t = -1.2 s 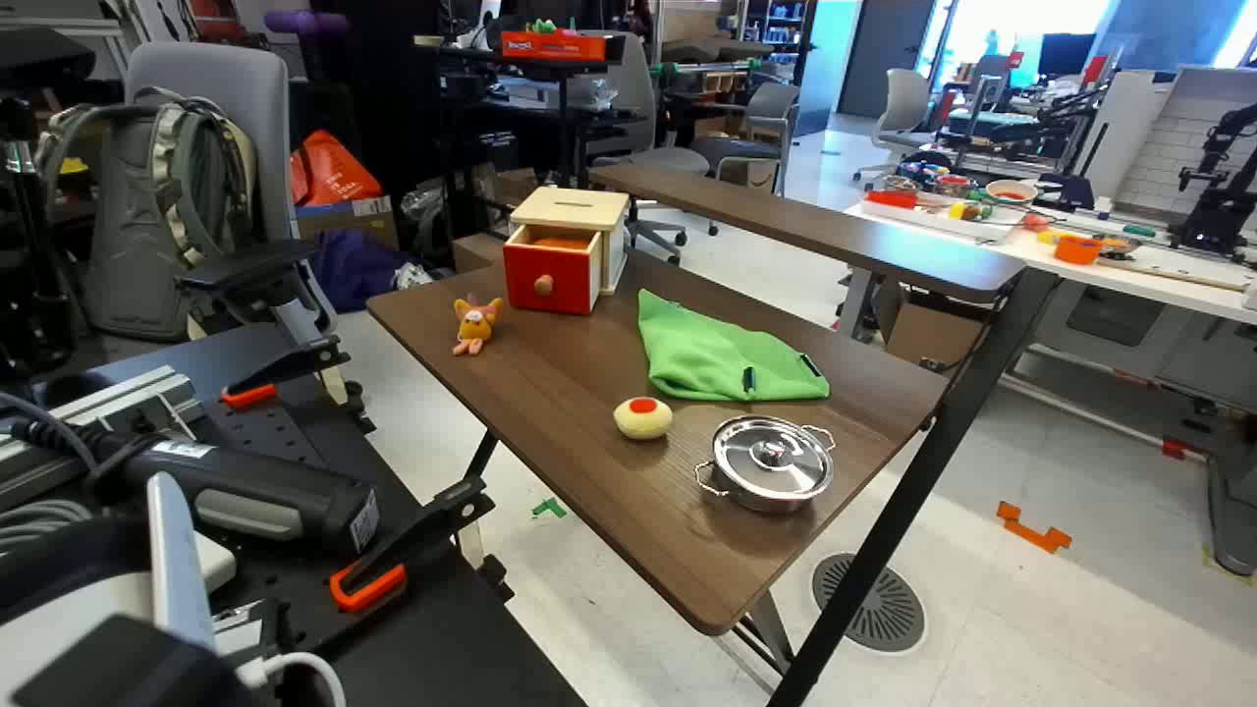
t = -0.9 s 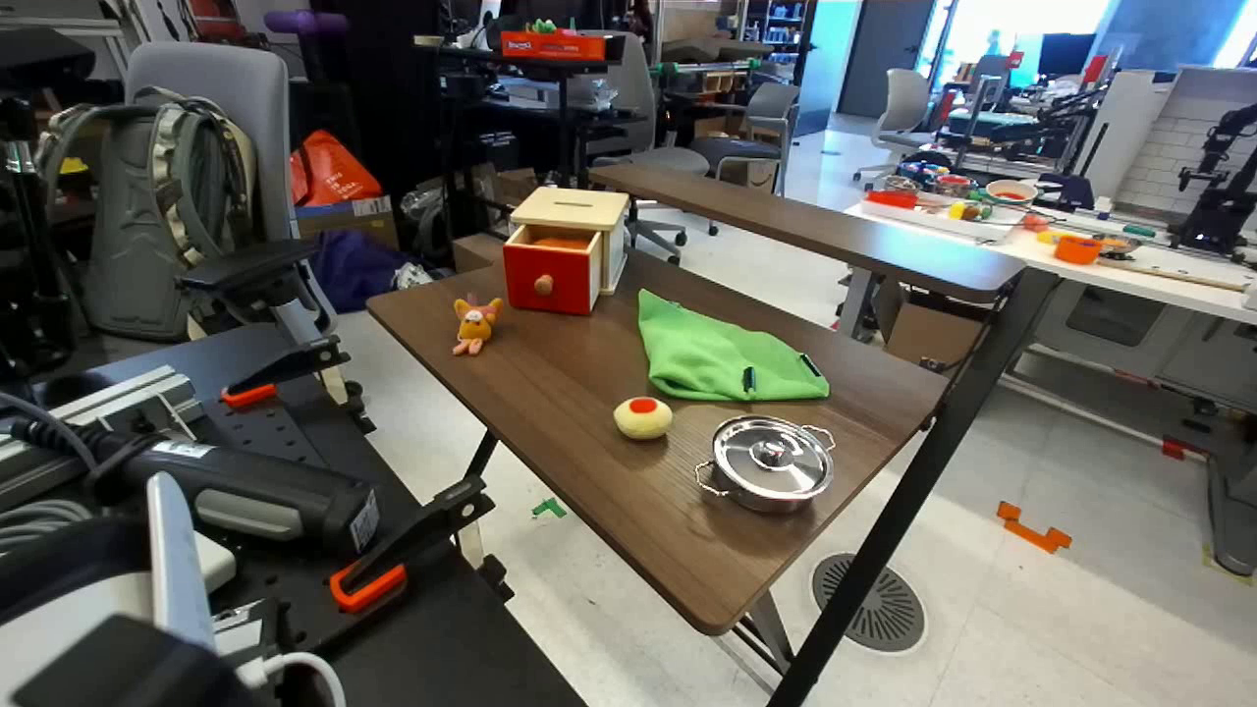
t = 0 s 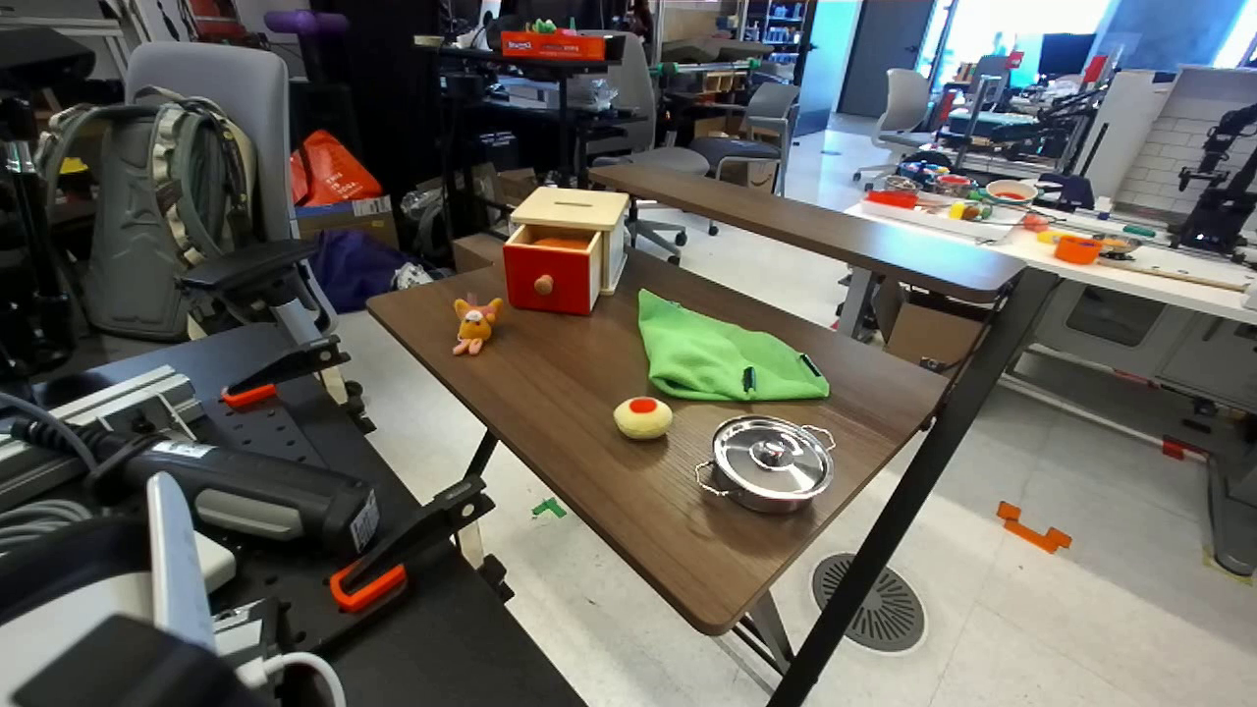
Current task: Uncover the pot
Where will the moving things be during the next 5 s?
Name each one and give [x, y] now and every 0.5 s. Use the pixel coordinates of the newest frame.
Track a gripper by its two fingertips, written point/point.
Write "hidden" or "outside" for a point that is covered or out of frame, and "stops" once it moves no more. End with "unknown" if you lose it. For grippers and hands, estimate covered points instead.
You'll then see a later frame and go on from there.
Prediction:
gripper: outside outside [635, 86]/[544, 64] [726, 256]/[646, 214] [775, 353]/[697, 304] [776, 359]/[700, 310] [789, 399]/[718, 345] [799, 440]/[731, 382] [802, 467]/[739, 412] [798, 459]/[773, 437] [787, 453]/[787, 453]

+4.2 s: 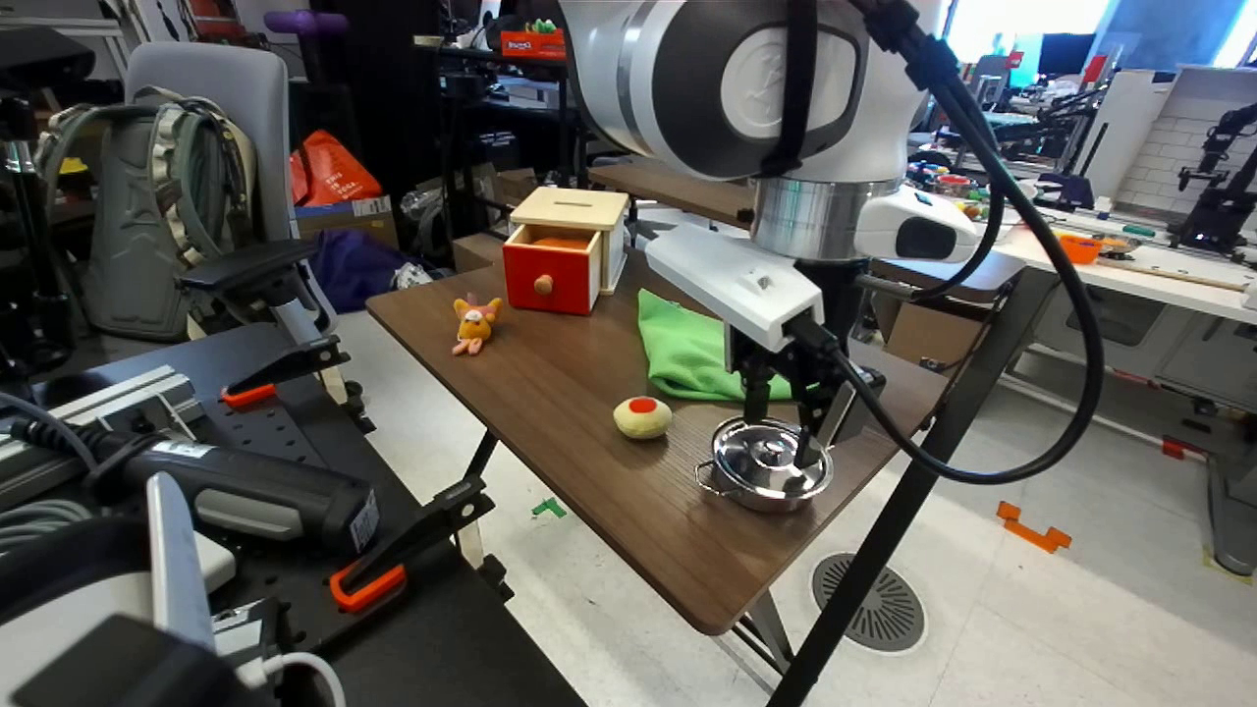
steel pot lid: [772, 458] [771, 458] [769, 459] [768, 460] [768, 460] [767, 457] [762, 437] [729, 381] [640, 359] [588, 367] [584, 392]
gripper: [803, 465]/[755, 424] [791, 454]/[783, 447] [792, 458]/[781, 450] [810, 475]/[758, 433] [795, 484]/[734, 435] [780, 463]/[758, 446] [775, 448]/[759, 436] [743, 378]/[725, 367] [645, 358]/[630, 350] [591, 361]/[577, 355] [597, 396]/[583, 390]

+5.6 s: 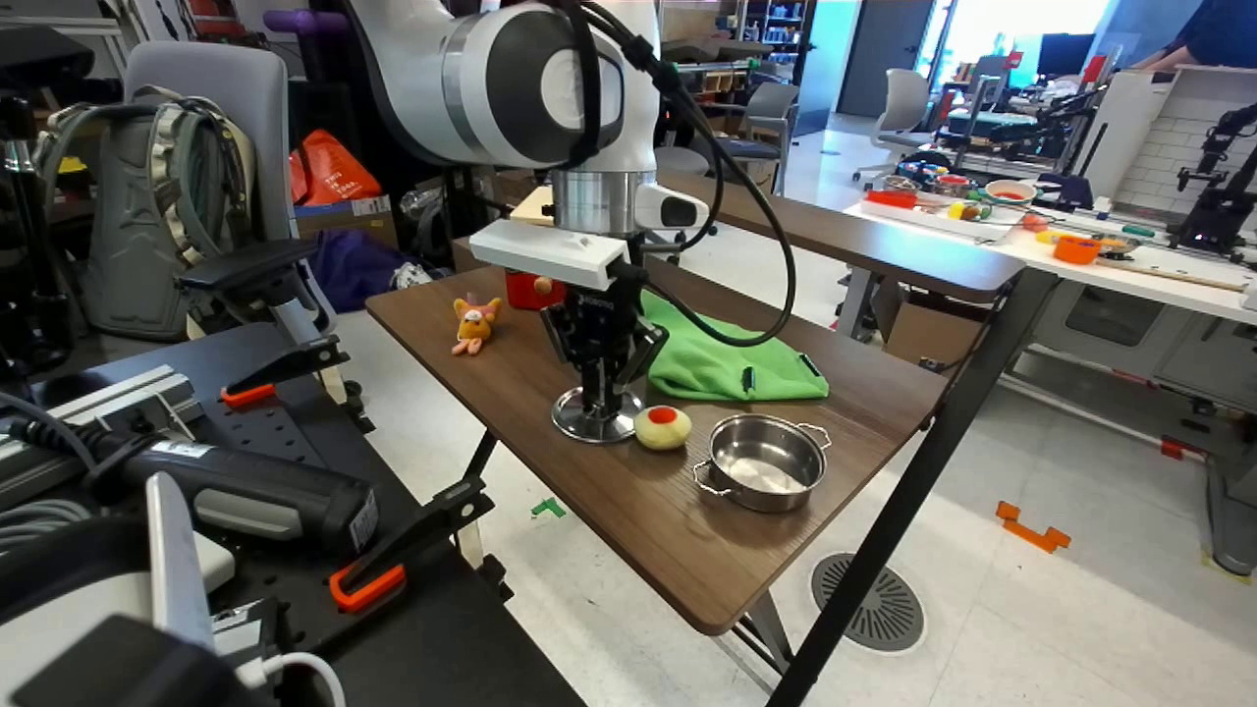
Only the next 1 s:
gripper: [612, 411]/[594, 404] [631, 425]/[573, 403] [626, 381]/[555, 354]

